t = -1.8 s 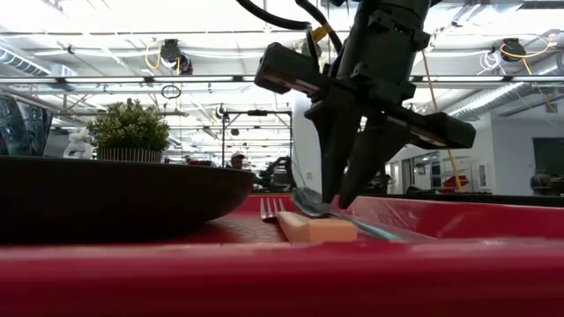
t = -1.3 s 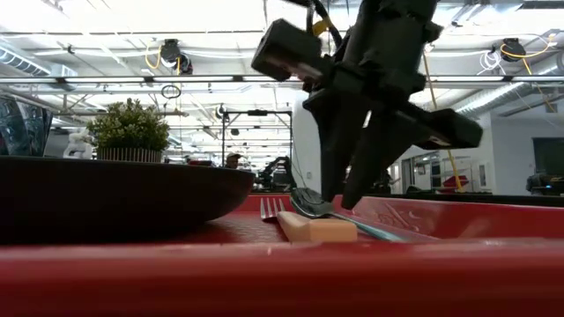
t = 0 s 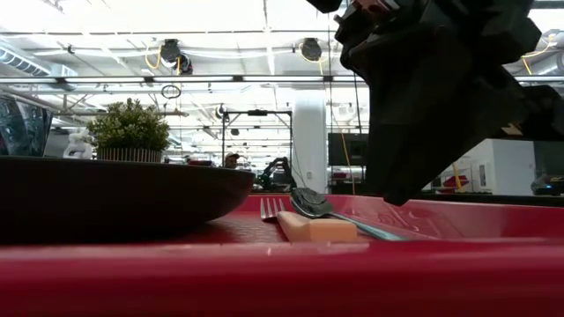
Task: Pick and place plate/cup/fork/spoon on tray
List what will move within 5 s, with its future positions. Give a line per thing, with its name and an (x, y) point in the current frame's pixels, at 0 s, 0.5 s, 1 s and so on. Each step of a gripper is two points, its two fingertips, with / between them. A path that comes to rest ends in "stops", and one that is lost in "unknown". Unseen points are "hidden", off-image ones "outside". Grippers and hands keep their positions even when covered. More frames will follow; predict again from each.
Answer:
robot's left gripper: outside outside outside outside outside outside outside (143, 17)/(143, 17) (152, 25)/(151, 24) stops
robot's right gripper: (372, 192)/(386, 199) (360, 235)/(375, 242) (350, 228)/(364, 236) outside/(324, 6) outside outside outside outside outside (500, 3)/(499, 3) (460, 41)/(460, 41)

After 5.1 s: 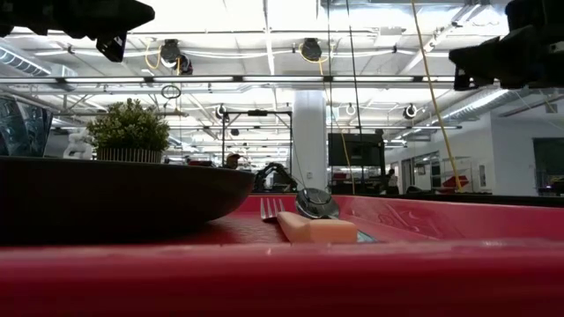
robot's left gripper: (155, 22)/(154, 20) (155, 23)/(154, 21) (154, 29)/(153, 27) (153, 34)/(152, 32) (154, 32)/(152, 31) (137, 40)/(136, 40) (142, 56)/(141, 55) (154, 84)/(154, 84) (151, 72)/(151, 72) (142, 67)/(142, 66) (136, 69)/(136, 69)
robot's right gripper: (455, 49)/(455, 49) (438, 78)/(438, 78) (443, 85)/(443, 85) (450, 62)/(450, 62) (454, 78)/(454, 78) stops

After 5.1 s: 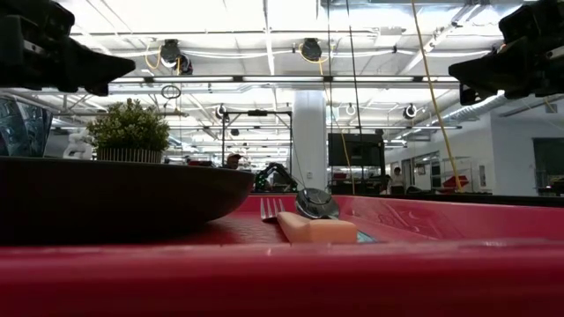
robot's left gripper: (136, 73)/(136, 73) (140, 86)/(140, 86) stops

